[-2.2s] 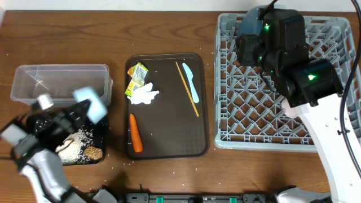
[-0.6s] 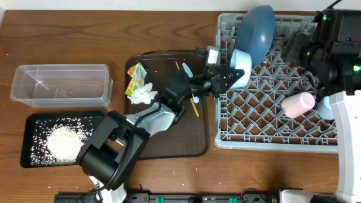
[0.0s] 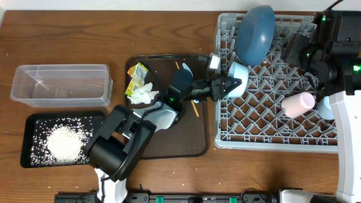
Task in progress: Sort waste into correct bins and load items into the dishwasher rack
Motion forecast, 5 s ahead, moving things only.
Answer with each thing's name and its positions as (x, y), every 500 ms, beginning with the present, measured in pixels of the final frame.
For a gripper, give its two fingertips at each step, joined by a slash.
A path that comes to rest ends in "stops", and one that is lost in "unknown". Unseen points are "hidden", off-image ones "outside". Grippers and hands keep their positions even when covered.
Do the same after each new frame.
small light blue bowl: (237, 80) (243, 82) (246, 83) (248, 84) (249, 87) (244, 90) (236, 88) (234, 86) stops
robot's left gripper: (241, 80)/(242, 80) (247, 77)/(247, 77) (250, 86)/(250, 86) (252, 84)/(252, 85) (252, 87)/(252, 87) (249, 90)/(250, 91) (236, 82)/(241, 85) (214, 74)/(220, 73) (184, 63)/(190, 59) (150, 69)/(167, 57) (105, 92)/(133, 83)
robot's right gripper: (283, 45)/(301, 52) (283, 46)/(301, 53) (283, 46)/(301, 53) (283, 47)/(301, 54) (283, 48)/(301, 55) (283, 49)/(301, 56) (283, 49)/(301, 56) (283, 48)/(301, 55) (265, 39)/(284, 41) (226, 51)/(241, 48) (192, 74)/(198, 72)

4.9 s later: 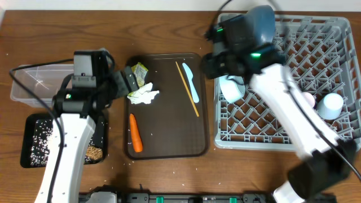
wooden chopstick: (187, 89) (187, 89) (187, 89) (188, 89) (200, 79) (220, 77) (246, 80) (272, 83) (265, 91) (259, 100) (255, 106)
robot's left gripper: (108, 88)/(134, 79) (81, 104)/(114, 95) (70, 121)/(104, 109) stops
robot's right gripper: (198, 69)/(206, 67) (181, 87)/(187, 85) (184, 92)/(188, 90) (188, 94)/(188, 94) (192, 73)/(192, 73) (217, 76)/(217, 76) (241, 75)/(241, 75) (271, 86)/(271, 86) (261, 103)/(261, 103) (260, 101)/(260, 101) (243, 93)/(249, 93)

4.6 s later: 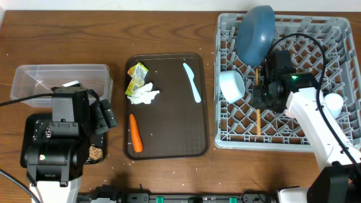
wooden chopstick: (258, 101) (254, 107) (251, 112) hidden hidden (250, 113) (250, 113) hidden hidden (250, 113) (250, 113)
robot's right gripper: (256, 101)/(264, 102) (231, 87)/(237, 86) (188, 86)/(196, 84) (186, 83)/(194, 81) (192, 88)/(195, 87) (194, 87)/(194, 87) (187, 71)/(194, 70) (187, 81)/(194, 79) (191, 83)/(191, 83) (191, 75)/(191, 75) (185, 80)/(192, 77)

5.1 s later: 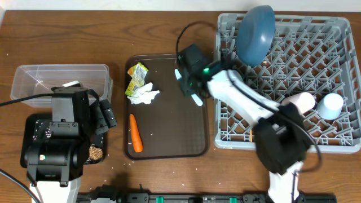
light blue plastic knife: (188, 87) (188, 89) (186, 92) (184, 92) (185, 92) (186, 95) (181, 95) stops
robot's right gripper: (185, 89)/(192, 86) (195, 101)/(196, 101) (194, 101)/(194, 101) (191, 101)/(197, 98) (193, 104)/(197, 101) (196, 107)/(197, 107) (191, 99)/(191, 99) (188, 102)/(195, 97) (195, 107)/(196, 106) (193, 101)/(193, 101) (183, 101)/(191, 93)

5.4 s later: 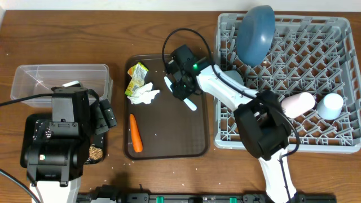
light blue plastic knife: (180, 94) (179, 97) (180, 99) (180, 99) (180, 99) (181, 101) (182, 104) (185, 108) (187, 112) (187, 114) (192, 116)
robot's right gripper: (176, 95)/(183, 89) (179, 97)/(179, 97) (179, 97)/(179, 97) (161, 84)/(171, 77) (165, 85)/(171, 82) (167, 87)/(167, 87) (169, 90)/(169, 90) (174, 96)/(174, 96) (179, 98)/(179, 98) (181, 100)/(181, 100) (185, 104)/(185, 104)

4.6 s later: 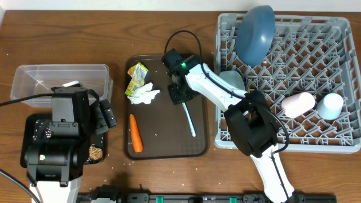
robot's right gripper: (181, 100)/(181, 100) (185, 103)/(185, 103) (183, 103)/(184, 102) (174, 105)/(185, 103) (176, 103)/(176, 103) (172, 104)/(178, 103) (172, 105)/(178, 103) (176, 103)/(176, 103) (175, 104)/(175, 104) (179, 107)/(179, 107) (182, 106)/(182, 106)

